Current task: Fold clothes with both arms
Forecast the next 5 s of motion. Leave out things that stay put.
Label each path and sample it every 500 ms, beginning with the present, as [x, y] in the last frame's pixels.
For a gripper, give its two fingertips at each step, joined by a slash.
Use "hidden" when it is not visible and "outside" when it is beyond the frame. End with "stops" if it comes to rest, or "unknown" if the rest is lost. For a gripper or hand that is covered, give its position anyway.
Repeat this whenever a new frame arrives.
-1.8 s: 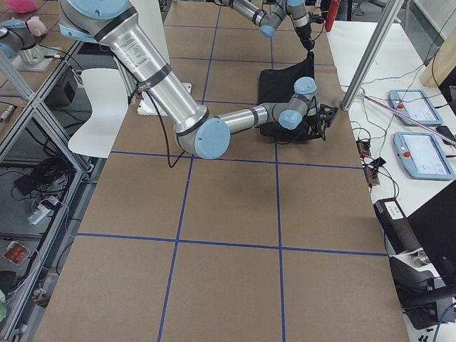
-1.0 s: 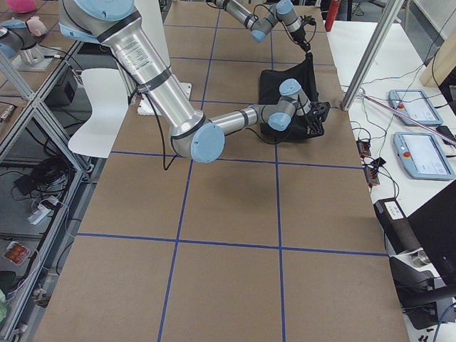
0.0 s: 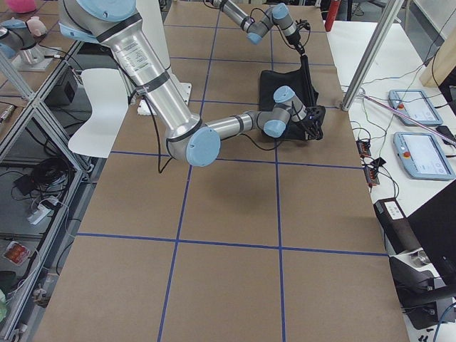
robot's left gripper: [304, 61]/[304, 61] [305, 61]/[305, 61] [306, 61]/[306, 61] [303, 60]/[306, 62] [300, 55]/[305, 60] [295, 51]/[301, 56] stops
robot's right gripper: [319, 138]/[319, 139] [319, 133]/[319, 133] [318, 128]/[317, 131] [321, 120]/[317, 134] [313, 115]/[308, 131] [287, 117]/[281, 130] [268, 125]/[263, 138] [260, 126]/[256, 137] [257, 130]/[257, 131] [257, 128]/[257, 128] [264, 124]/[261, 134]

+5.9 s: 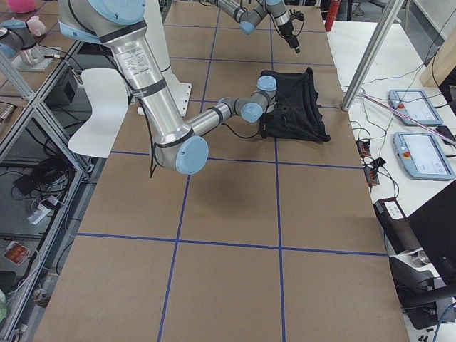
black garment: [291, 106] [292, 106] [283, 106] [258, 106] [240, 105] [233, 104] [226, 102] stops
robot's left gripper: [293, 51]/[298, 55] [293, 51]/[298, 55] [293, 51]/[298, 55] [293, 51]/[298, 55] [292, 51]/[297, 55] [291, 52]/[296, 56] [272, 54]/[275, 57] [251, 67]/[253, 71] [249, 75]/[251, 80] stops
robot's right gripper: [265, 126]/[264, 137] [266, 130]/[265, 133] [258, 124]/[258, 125] [224, 109]/[223, 109] [188, 81]/[188, 82] [193, 76]/[190, 84] [219, 75]/[214, 90] [239, 76]/[235, 92] [245, 76]/[241, 92] stops

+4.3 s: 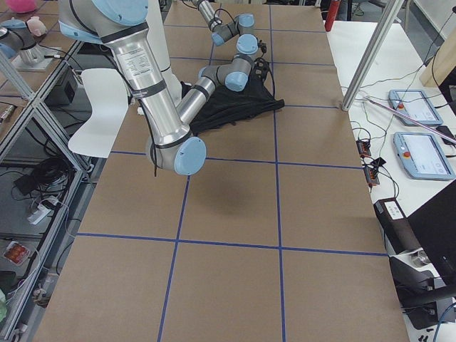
black garment: [226, 102] [226, 102] [226, 102] [228, 101] [236, 98] [252, 93] [256, 93] [260, 92] stops
robot's left gripper: [250, 77]/[251, 81] [250, 77]/[252, 82] [250, 78]/[252, 82] [252, 81]/[252, 81] [265, 75]/[266, 75] [288, 77]/[288, 77] [295, 74]/[296, 74] [298, 70]/[301, 72] [298, 63]/[305, 66] stops
robot's right gripper: [246, 76]/[242, 92] [246, 76]/[242, 92] [246, 76]/[242, 92] [247, 76]/[243, 92] [249, 75]/[245, 91] [254, 75]/[250, 92] [255, 78]/[251, 94] [251, 84]/[249, 99] [245, 90]/[245, 105] [246, 97]/[247, 112] [247, 100]/[247, 108]

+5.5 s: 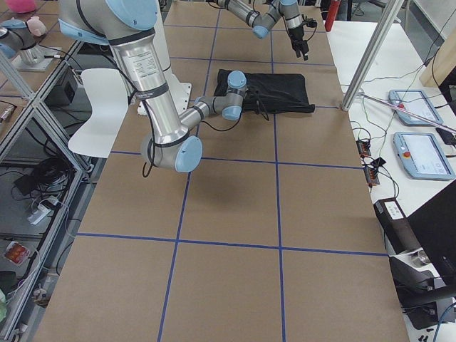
robot's left gripper: [299, 60]/[306, 62] [299, 59]/[305, 62] [299, 59]/[305, 62] [298, 59]/[305, 61] [298, 59]/[305, 61] [298, 59]/[305, 61] [298, 59]/[305, 62] [298, 59]/[305, 62] [296, 57]/[303, 60] [292, 54]/[299, 57] [291, 46]/[295, 47]
robot's right gripper: [242, 102]/[242, 109] [241, 104]/[241, 110] [241, 105]/[241, 109] [241, 106]/[241, 108] [241, 106]/[241, 107] [240, 109]/[240, 110] [239, 110]/[239, 111] [244, 103]/[243, 115] [252, 102]/[251, 118] [259, 96]/[259, 112] [261, 96]/[260, 112]

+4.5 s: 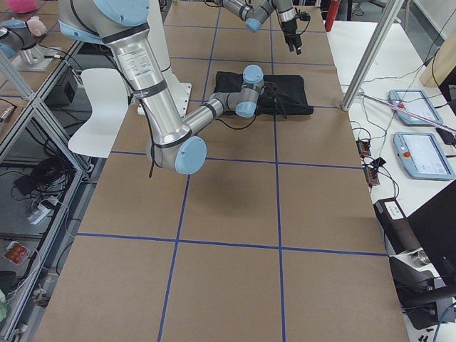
robot's left gripper: [292, 54]/[299, 56] [290, 45]/[295, 46] [284, 37]/[287, 36] [286, 34]/[288, 34] [286, 33]/[289, 33] [287, 32]/[290, 31] [289, 31]/[291, 30] [290, 29]/[292, 28] stops
robot's right gripper: [260, 96]/[259, 112] [261, 96]/[260, 112] [268, 98]/[267, 113] [279, 103]/[279, 118] [289, 108]/[289, 120] [293, 110]/[292, 118] [293, 113]/[293, 115] [296, 110]/[296, 115] [302, 110]/[302, 113] [303, 109]/[303, 115] [304, 115]/[304, 120]

